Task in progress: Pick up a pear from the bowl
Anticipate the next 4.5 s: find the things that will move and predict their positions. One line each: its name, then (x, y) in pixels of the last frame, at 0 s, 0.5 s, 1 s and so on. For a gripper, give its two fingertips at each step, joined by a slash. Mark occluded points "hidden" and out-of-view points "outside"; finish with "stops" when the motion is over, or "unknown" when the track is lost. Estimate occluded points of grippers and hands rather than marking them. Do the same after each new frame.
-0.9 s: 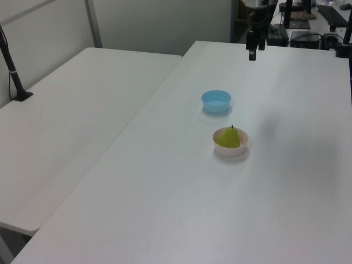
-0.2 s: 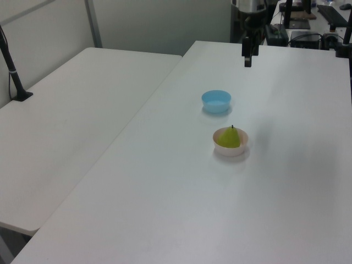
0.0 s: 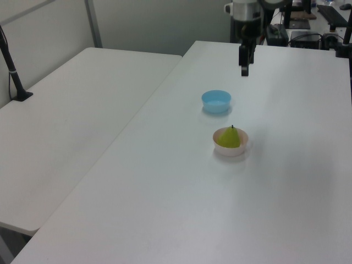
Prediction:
green pear: (229, 140) (229, 140) (229, 140) (229, 139) (234, 124) (246, 98) (252, 97) (249, 107) stops
gripper: (250, 64)/(245, 76) (238, 99)/(237, 113) (228, 129)/(229, 146) (229, 133)/(230, 145) (228, 123)/(230, 135) (247, 91)/(249, 100) (251, 95)/(252, 104) (247, 103)/(249, 113) (243, 87)/(244, 100) (258, 55)/(253, 66)

